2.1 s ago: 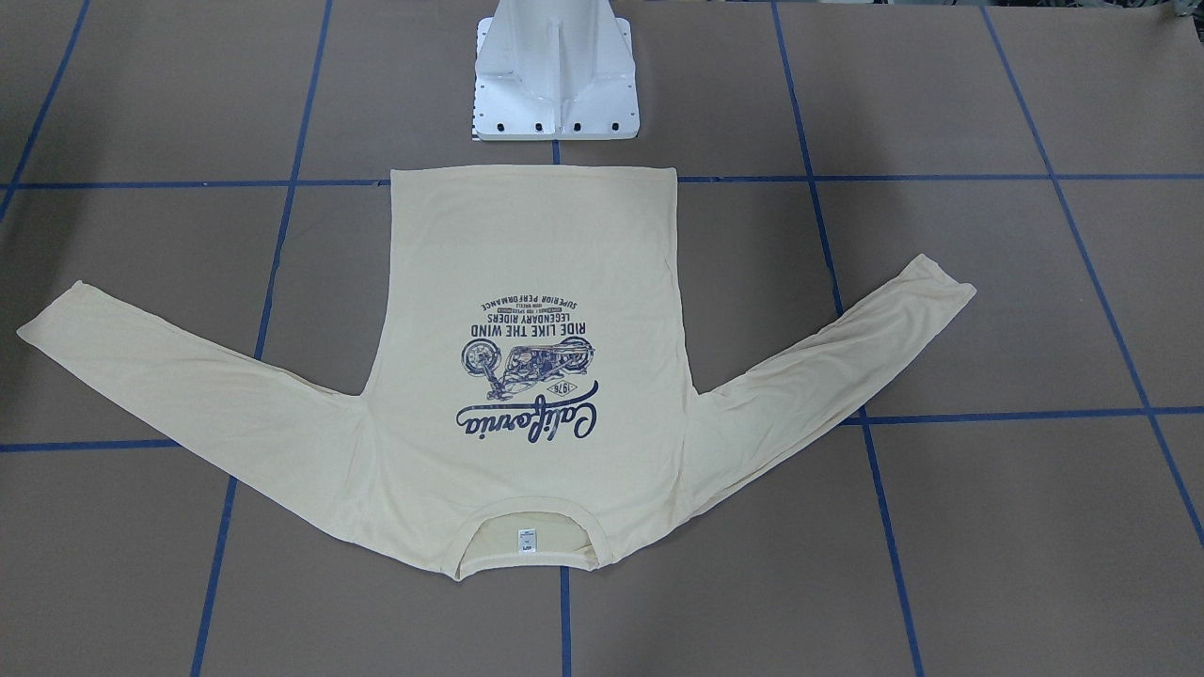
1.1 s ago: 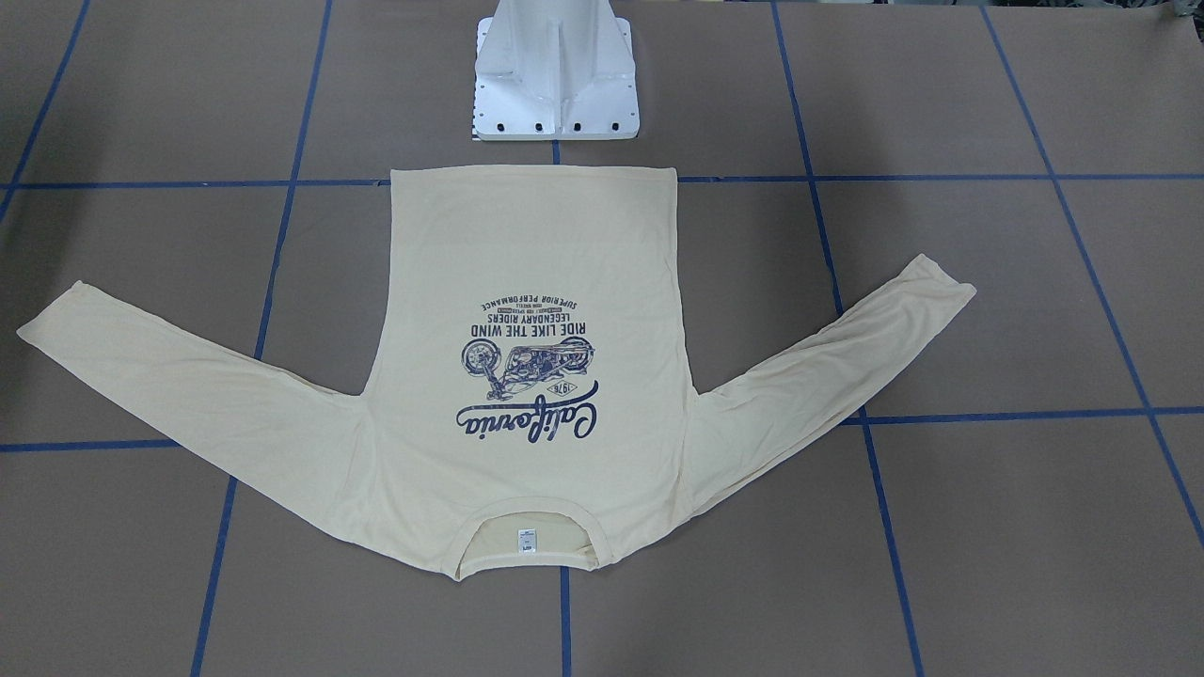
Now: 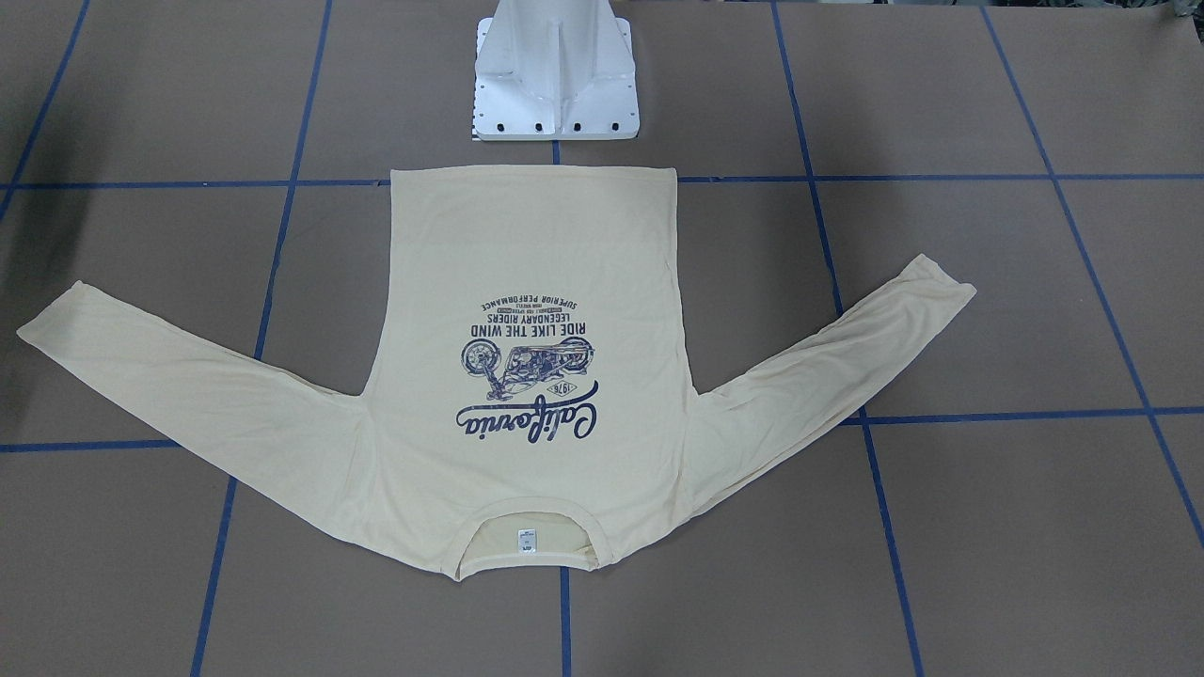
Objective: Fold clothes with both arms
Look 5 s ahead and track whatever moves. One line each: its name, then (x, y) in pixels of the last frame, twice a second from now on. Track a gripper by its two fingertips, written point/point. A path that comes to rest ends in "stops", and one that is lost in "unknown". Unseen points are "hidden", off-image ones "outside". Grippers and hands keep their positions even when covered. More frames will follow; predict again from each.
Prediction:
robot's right gripper: outside outside (12, 341)/outside (31, 346)/outside (42, 336)/outside (47, 334)/(0, 335) (46, 334)/(4, 334) (39, 336)/(16, 336) (36, 336)/(35, 336) (94, 338)/(93, 338) (297, 397)/(296, 397)

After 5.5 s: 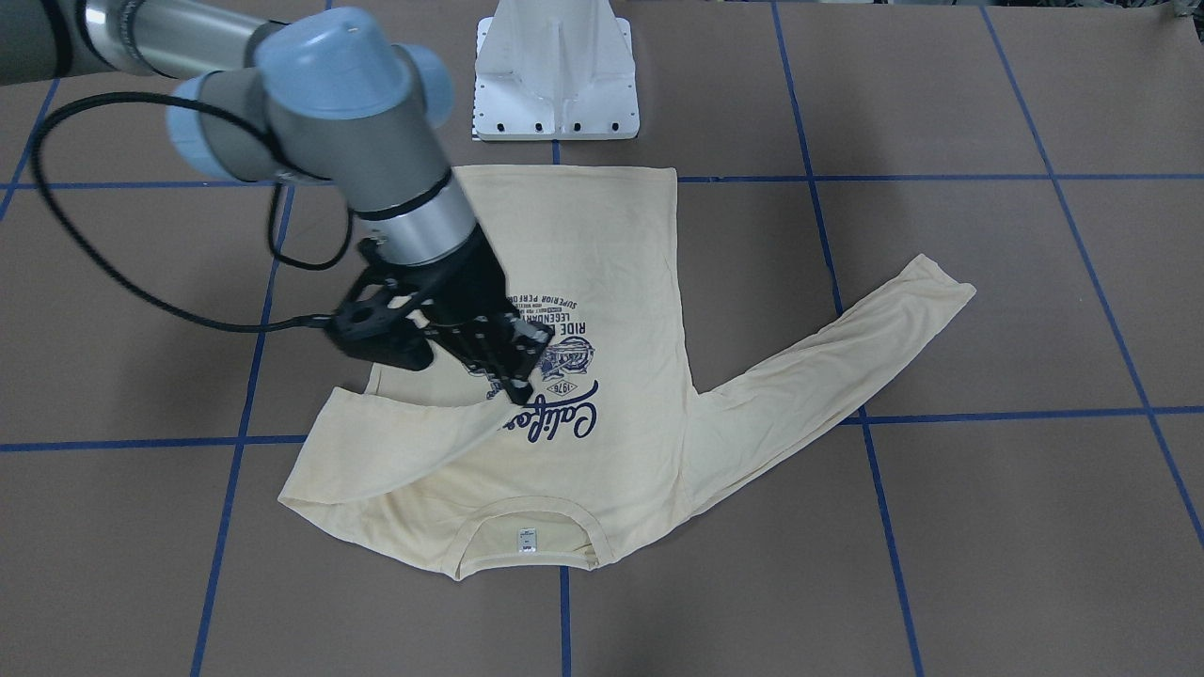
robot's left gripper: outside outside outside outside/(1146, 190) (1078, 236)/(1016, 220) (1069, 253)/(1011, 236) (1045, 262)/(992, 248) (1014, 281)/(964, 268) (986, 288)/(942, 276) (979, 290)/(943, 280) (971, 291)/(944, 283)
robot's right gripper: (525, 402)/(523, 402) (700, 390)/(699, 390) (766, 418)/(740, 413) (775, 431)/(702, 413) (617, 445)/(554, 422) (548, 433)/(490, 411) (452, 397)/(396, 381) (419, 390)/(363, 375) (400, 383)/(346, 368) stops

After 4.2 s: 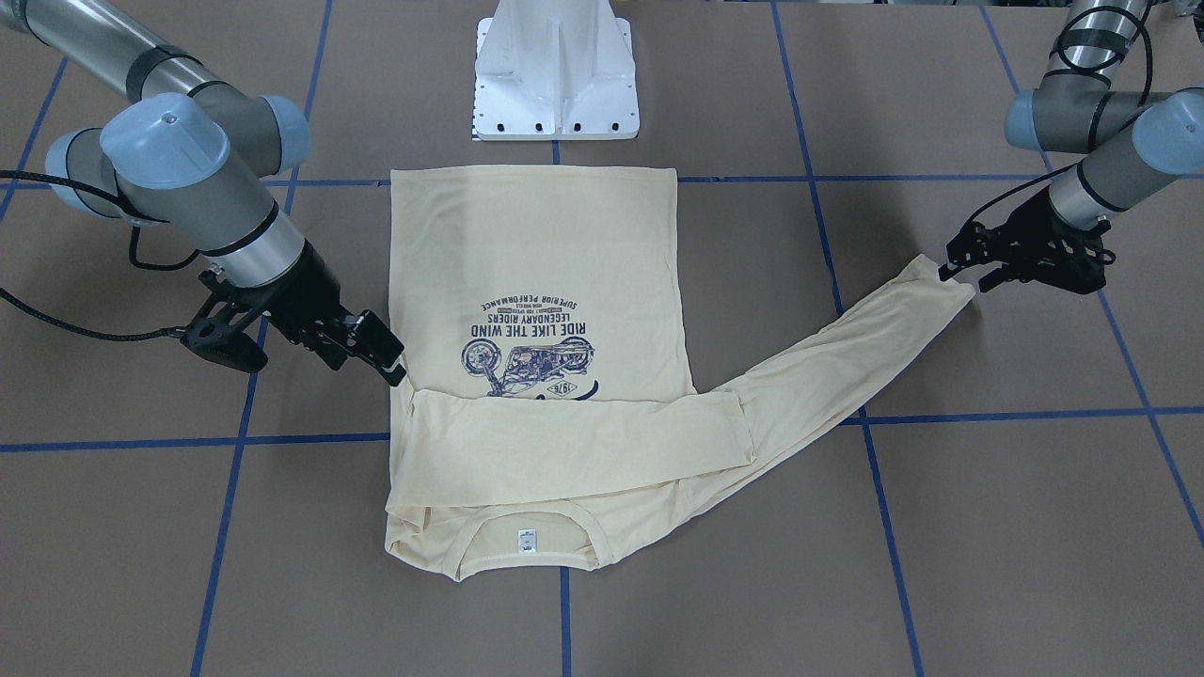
cream long-sleeve printed shirt: (570, 369) (570, 369) (570, 369) (570, 369) (570, 369) (566, 370) (561, 372) (553, 372) (545, 371) stops
robot's left gripper: (978, 289)/(941, 278) (976, 291)/(942, 281) (970, 291)/(945, 284) (960, 289)/(956, 288) (953, 285)/(952, 285) (904, 288)/(904, 288) (771, 342)/(770, 342) (617, 401)/(616, 402) (461, 428)/(460, 428) (393, 431)/(392, 431) (370, 428)/(364, 430)
robot's right gripper: (398, 382)/(344, 367) (398, 380)/(344, 365) (399, 378)/(344, 364) (398, 377)/(344, 363) (396, 373)/(342, 359) (348, 367)/(295, 353) (260, 372)/(204, 359) (203, 371)/(145, 361) (184, 376)/(125, 366) (174, 379)/(115, 369) (162, 373)/(105, 363)

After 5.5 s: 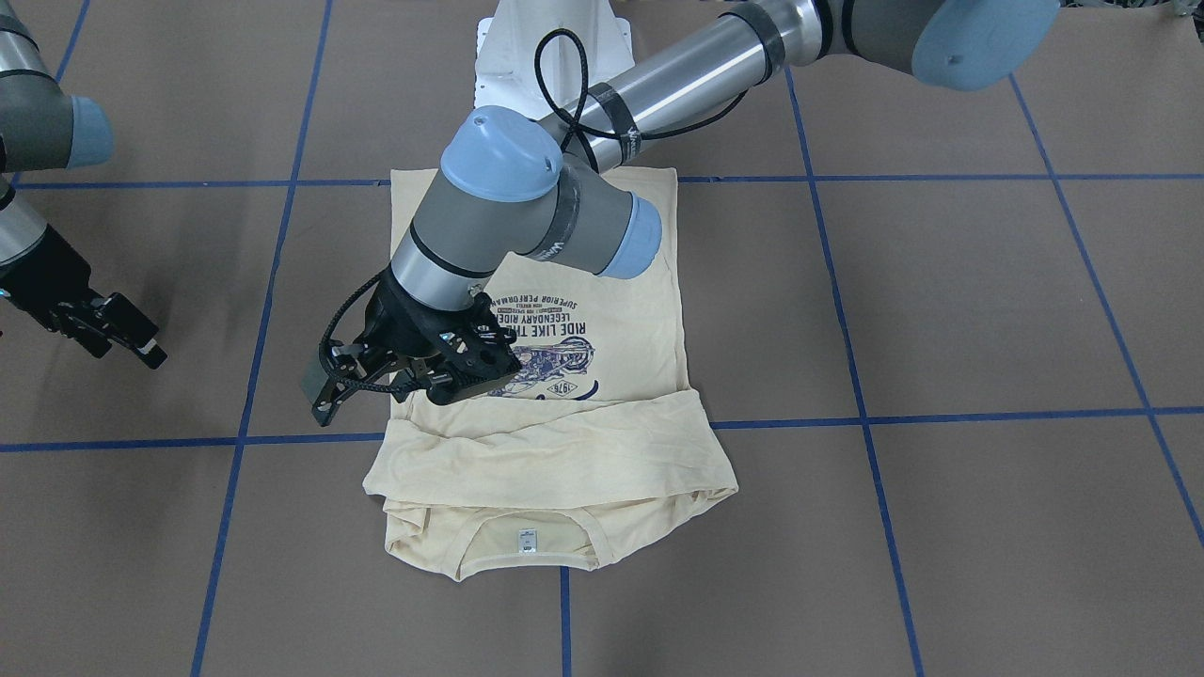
robot's left gripper: (391, 401)/(325, 419) (460, 333)/(390, 345) (585, 288)/(526, 284) (617, 294)/(560, 291) (620, 298)/(563, 295) (626, 303)/(570, 300) (627, 303)/(571, 300) (619, 290)/(564, 289) (634, 199)/(580, 203) (675, 175)/(624, 184) (693, 172)/(645, 184)
robot's right gripper: (162, 363)/(110, 353) (278, 318)/(238, 302) (408, 234)/(373, 214) (423, 183)/(391, 165) (414, 184)/(384, 167) (413, 184)/(390, 171) (398, 182)/(397, 181) (398, 177)/(397, 177) stops

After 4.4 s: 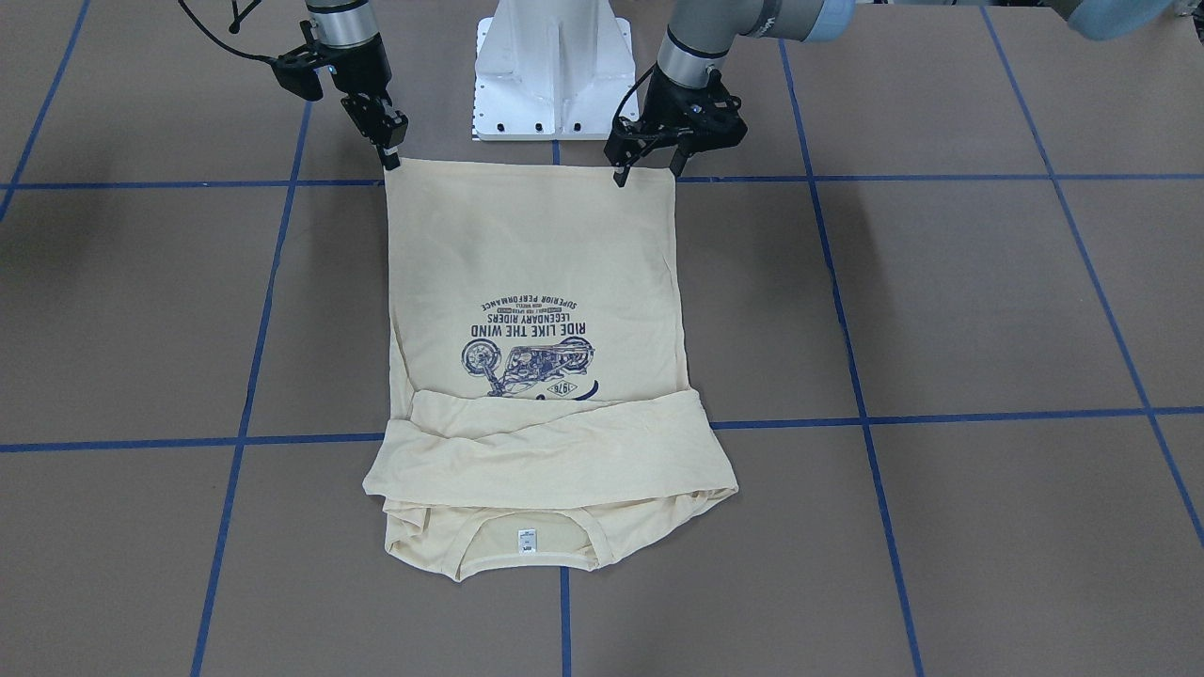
cream long-sleeve printed shirt: (542, 369) (542, 369) (542, 369) (542, 369) (542, 369) (542, 369) (541, 366) (541, 353) (543, 326) (544, 325) (544, 350)
robot's left gripper: (670, 178)/(618, 186) (689, 172)/(640, 184) (696, 174)/(653, 185) (687, 176)/(658, 184) (684, 174)/(657, 181) (676, 174)/(661, 178) (666, 171)/(666, 171) (656, 136)/(656, 136) (660, 105)/(659, 105) (677, 95)/(677, 95) (684, 163)/(683, 163)
robot's right gripper: (393, 170)/(393, 170) (393, 170)/(393, 169) (394, 170)/(393, 169) (394, 169)/(393, 169) (394, 169)/(393, 169) (394, 169)/(393, 168) (394, 169)/(393, 168) (399, 151)/(398, 150) (411, 104)/(410, 104) (409, 100)/(409, 99) (398, 155)/(397, 154)

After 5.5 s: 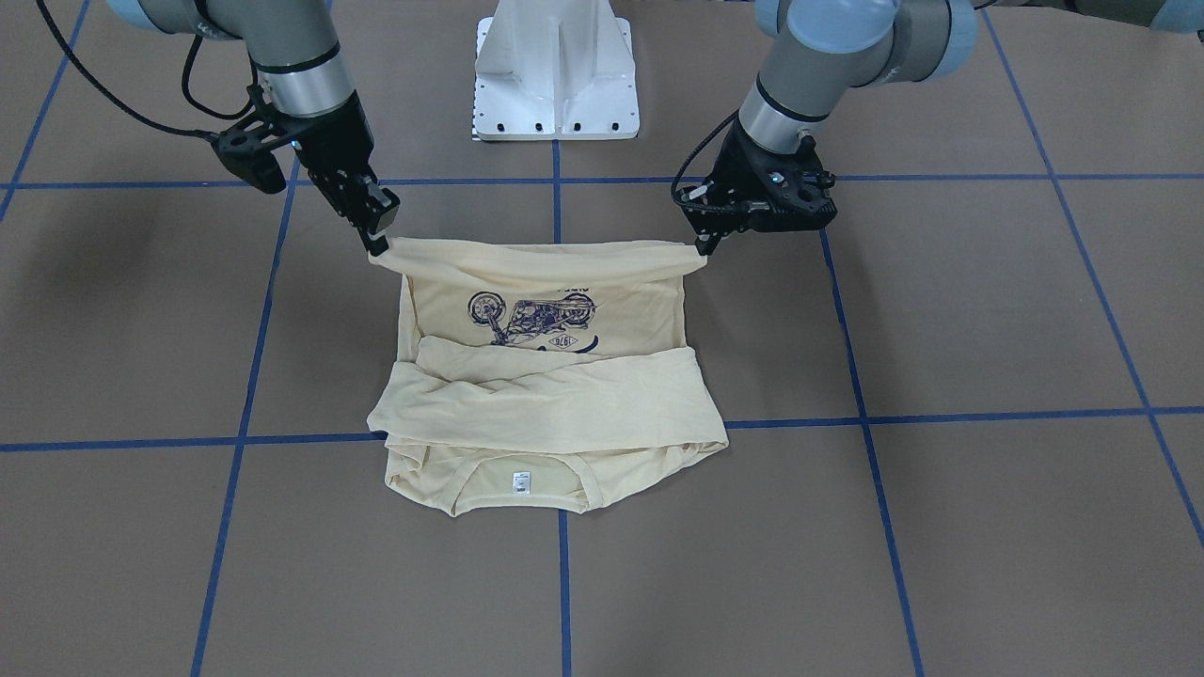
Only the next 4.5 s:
cream long-sleeve printed shirt: (544, 374) (545, 387) (545, 395) stops
robot's left gripper: (700, 251)/(700, 251) (732, 326)/(731, 326) (726, 403)/(726, 403) (728, 454)/(727, 454) (729, 466)/(728, 467) (745, 469)/(725, 471) (750, 459)/(723, 461) (763, 434)/(736, 435) (764, 418)/(737, 418) (763, 418)/(736, 417)
robot's right gripper: (381, 252)/(380, 251) (351, 369)/(350, 368) (367, 468)/(366, 467) (368, 493)/(367, 492) (373, 494)/(370, 492) (406, 503)/(364, 477) (374, 424)/(335, 392) (373, 367)/(354, 334) (408, 339)/(390, 308) (415, 331)/(394, 299)

